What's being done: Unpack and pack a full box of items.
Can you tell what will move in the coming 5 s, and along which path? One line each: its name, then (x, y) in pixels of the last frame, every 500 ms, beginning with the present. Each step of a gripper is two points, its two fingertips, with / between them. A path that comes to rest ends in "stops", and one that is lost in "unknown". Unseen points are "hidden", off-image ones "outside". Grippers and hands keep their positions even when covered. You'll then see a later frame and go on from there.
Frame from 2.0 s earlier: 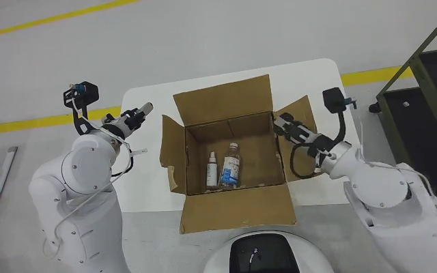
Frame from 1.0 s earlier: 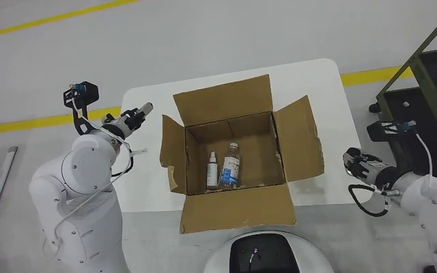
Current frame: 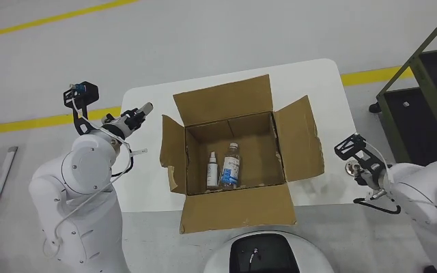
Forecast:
round metal flange: (354, 168) (354, 168) (354, 168) (354, 168) (354, 168) (354, 167) (338, 164) (302, 162) (266, 160) (251, 161) (249, 164)
robot's right gripper: (354, 172)/(365, 166) (341, 176)/(382, 155) (346, 172)/(374, 158) (350, 170)/(368, 162) (347, 171)/(364, 163) (349, 170)/(359, 165) (350, 146)/(358, 144) (349, 104)/(352, 103) (264, 144)/(268, 139) (244, 167)/(248, 162) (243, 166)/(251, 157)

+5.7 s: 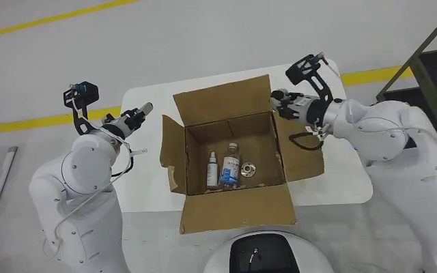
robot's left gripper: (113, 123)/(154, 105) (113, 123)/(154, 105) (113, 123)/(154, 105) (113, 123)/(154, 105) (116, 123)/(148, 114) (141, 139)/(141, 139) (177, 148)/(177, 148) (204, 150)/(204, 150) (202, 152)/(202, 152) (200, 152)/(200, 152) (192, 149)/(206, 156)
robot's right gripper: (269, 101)/(269, 101) (353, 109)/(353, 109) (296, 138)/(296, 138) (266, 161)/(267, 161) (277, 145)/(277, 145) (308, 128)/(308, 128) (308, 124)/(308, 124) (309, 93)/(310, 93) (279, 84)/(279, 84) (268, 84)/(268, 84) (267, 91)/(267, 91)

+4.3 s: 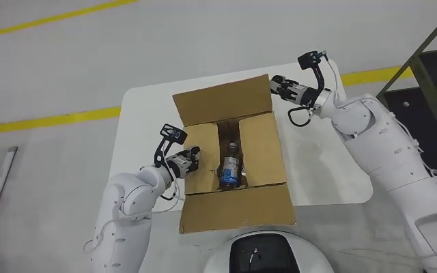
brown cardboard box: (233, 154) (232, 155) (230, 161) (229, 167) (228, 170) (228, 170) (228, 170) (228, 170) (231, 165) (234, 149) (234, 149)
robot's left gripper: (201, 152)/(201, 153) (199, 151)/(201, 152) (178, 146)/(209, 158) (163, 143)/(199, 153) (144, 144)/(182, 152) (146, 144)/(183, 152) (136, 159)/(174, 185) (136, 187)/(167, 220) (156, 183)/(187, 217) (162, 159)/(197, 188) (158, 152)/(194, 174)
robot's right gripper: (269, 83)/(269, 83) (269, 87)/(269, 86) (266, 95)/(266, 95) (263, 107)/(263, 107) (254, 123)/(254, 123) (248, 137)/(249, 136) (248, 136)/(249, 136) (248, 135)/(248, 135) (248, 136)/(248, 136) (259, 116)/(260, 116) (254, 114)/(255, 113)

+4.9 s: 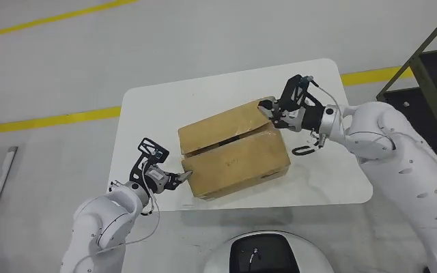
clear tape strip: (179, 166) (179, 166) (179, 166) (179, 166) (179, 166) (177, 162) (167, 148) (168, 152) (171, 156) (174, 159) (176, 162)
robot's left gripper: (157, 151)/(193, 175) (157, 153)/(193, 173) (144, 152)/(182, 169) (137, 156)/(176, 172) (147, 163)/(182, 182) (164, 154)/(197, 173) (171, 153)/(172, 154) (166, 153)/(167, 153) (161, 158)/(167, 161) (144, 166)/(180, 184) (165, 157)/(194, 177)
robot's right gripper: (258, 107)/(258, 106) (254, 122)/(254, 121) (249, 126)/(249, 126) (248, 127)/(248, 127) (250, 126)/(251, 126) (252, 126)/(252, 125) (251, 125)/(251, 125) (252, 125)/(252, 125) (251, 127)/(252, 127) (252, 126)/(252, 125) (254, 124)/(254, 124)

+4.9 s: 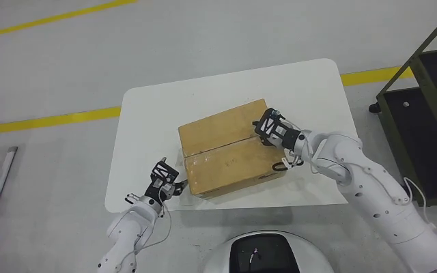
clear tape strip: (176, 162) (176, 160) (174, 157) (173, 156) (173, 155) (172, 149) (181, 143) (197, 144) (217, 142) (228, 141) (228, 141)
robot's left gripper: (161, 158)/(193, 179) (172, 155)/(187, 165) (175, 158)/(176, 158) (155, 149)/(176, 159) (134, 142)/(175, 156) (129, 125)/(174, 140) (142, 109)/(188, 129) (168, 106)/(211, 132) (202, 100)/(240, 133) (226, 91)/(262, 128) (186, 84)/(232, 114)
robot's right gripper: (253, 125)/(253, 125) (253, 125)/(254, 125) (252, 126)/(253, 125) (252, 126)/(253, 125) (254, 125)/(254, 124) (253, 127)/(253, 127) (255, 126)/(256, 125) (282, 102)/(282, 102) (315, 101)/(316, 100) (326, 104)/(336, 98) (313, 117)/(326, 104)

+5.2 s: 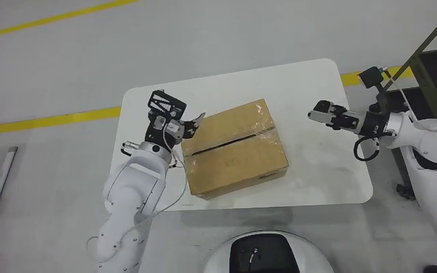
robot's left gripper: (159, 92)/(207, 116) (127, 128)/(175, 146) (127, 127)/(176, 146) (127, 127)/(176, 146) (127, 128)/(175, 146) (134, 130)/(176, 144) (174, 132)/(175, 132) (183, 133)/(183, 133) (186, 134)/(186, 134) (196, 135)/(197, 135) (204, 135)/(204, 136)
robot's right gripper: (310, 116)/(315, 111) (308, 113)/(307, 115) (273, 121)/(272, 146) (255, 128)/(261, 137) (253, 128)/(253, 128) (250, 125)/(250, 125) (254, 120)/(254, 120) (254, 116)/(254, 116) (256, 127)/(256, 127) (260, 119)/(260, 119) (263, 123)/(263, 123)

